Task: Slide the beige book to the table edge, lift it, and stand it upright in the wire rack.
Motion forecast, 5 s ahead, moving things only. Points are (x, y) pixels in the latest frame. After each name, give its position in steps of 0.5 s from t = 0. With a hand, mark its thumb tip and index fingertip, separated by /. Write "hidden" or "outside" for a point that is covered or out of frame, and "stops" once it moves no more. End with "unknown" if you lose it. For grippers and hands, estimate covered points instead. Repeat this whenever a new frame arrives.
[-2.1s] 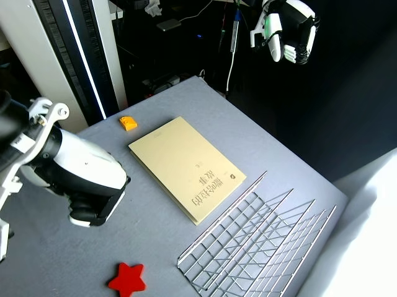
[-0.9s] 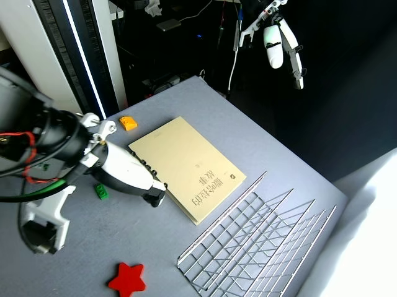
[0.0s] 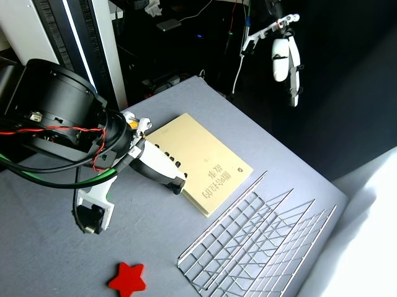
beige book: (196, 162) (206, 154) (218, 141) (230, 129) (233, 125) (235, 124) (237, 122) (238, 122) (239, 121) (239, 120) (240, 117)
left robot hand: (150, 158)/(163, 171) (164, 152)/(177, 164) (180, 138)/(192, 148) (192, 126)/(202, 134) (197, 121)/(206, 128) (199, 119)/(209, 126) (202, 117)/(212, 125) (204, 121)/(214, 129) (207, 120)/(216, 127) (209, 118)/(218, 125) (210, 116)/(219, 122)
right robot hand: (280, 80)/(295, 105) (268, 88)/(288, 106) (286, 84)/(296, 100) (284, 89)/(293, 101) (275, 95)/(287, 105) (275, 97)/(286, 107) (276, 98)/(287, 109) (277, 98)/(288, 109) (277, 98)/(288, 110) (278, 99)/(289, 112) (278, 101)/(289, 114)

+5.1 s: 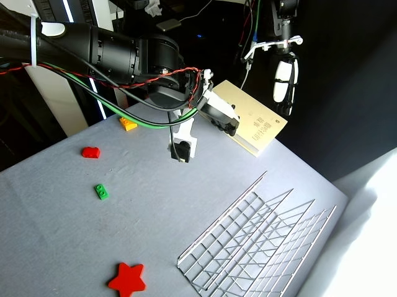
beige book: (240, 117) (240, 117) (240, 117) (240, 117) (240, 117) (240, 117) (240, 117) (240, 116) (240, 115) (247, 112) (264, 106)
left robot hand: (210, 115)/(220, 122) (195, 133)/(209, 142) (178, 149)/(203, 171) (161, 148)/(196, 172) (137, 156)/(176, 189) (115, 171)/(157, 202) (116, 170)/(159, 209) (118, 169)/(161, 212) (120, 168)/(162, 211) stops
right robot hand: (278, 101)/(289, 114) (274, 104)/(285, 118) (272, 108)/(284, 120) (269, 110)/(282, 121) (264, 114)/(277, 124) (257, 117)/(269, 125) (255, 117)/(267, 125) (254, 116)/(266, 124) (253, 114)/(267, 123) (258, 110)/(274, 119) (272, 101)/(289, 109)

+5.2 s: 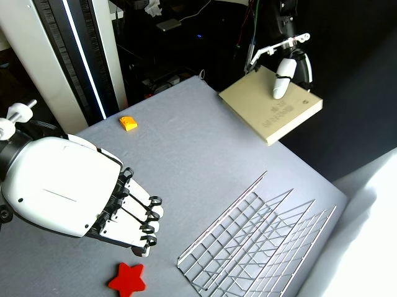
beige book: (270, 103) (317, 84) (363, 65) (344, 62) (325, 60) (308, 73) (294, 96) (292, 122) (281, 131) (274, 139) (278, 146)
left robot hand: (120, 166)/(159, 212) (124, 161)/(162, 209) (128, 156)/(164, 206) (127, 157)/(163, 206) (125, 158)/(162, 207) (124, 156)/(161, 203) (124, 152)/(161, 197) (124, 153)/(161, 198) (113, 175)/(157, 220) (115, 184)/(156, 236) (118, 194)/(152, 257)
right robot hand: (277, 98)/(295, 105) (316, 72)/(338, 80) (355, 46)/(381, 56) (343, 37)/(373, 40) (331, 28)/(364, 25) (314, 43)/(350, 39) (295, 74)/(333, 74) (295, 101)/(330, 105) (283, 113)/(316, 118) (276, 121)/(308, 126) (280, 125)/(312, 133)

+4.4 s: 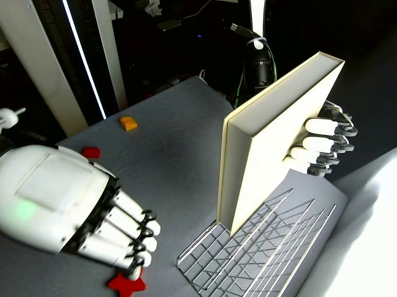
beige book: (272, 137) (282, 144) (262, 158) (254, 173) (251, 176) (249, 176) (251, 173) (253, 175) (256, 180) (257, 183) (257, 183)
wire rack: (259, 248) (259, 248) (254, 246) (253, 246) stops
left robot hand: (114, 182)/(157, 230) (118, 194)/(153, 257) (117, 194)/(145, 256) (120, 192)/(149, 255) (123, 190)/(153, 251) (124, 188)/(154, 247) (124, 188)/(153, 246) (125, 185)/(154, 243) (126, 182)/(155, 241) (130, 176)/(159, 234) (136, 159)/(164, 214)
right robot hand: (274, 121)/(306, 126) (283, 123)/(316, 129) (265, 137)/(294, 147) (256, 147)/(280, 163) (252, 150)/(277, 167) (250, 150)/(275, 167) (246, 142)/(277, 164) (259, 125)/(302, 157) (283, 104)/(342, 148) (318, 79)/(386, 120) (316, 69)/(392, 96)

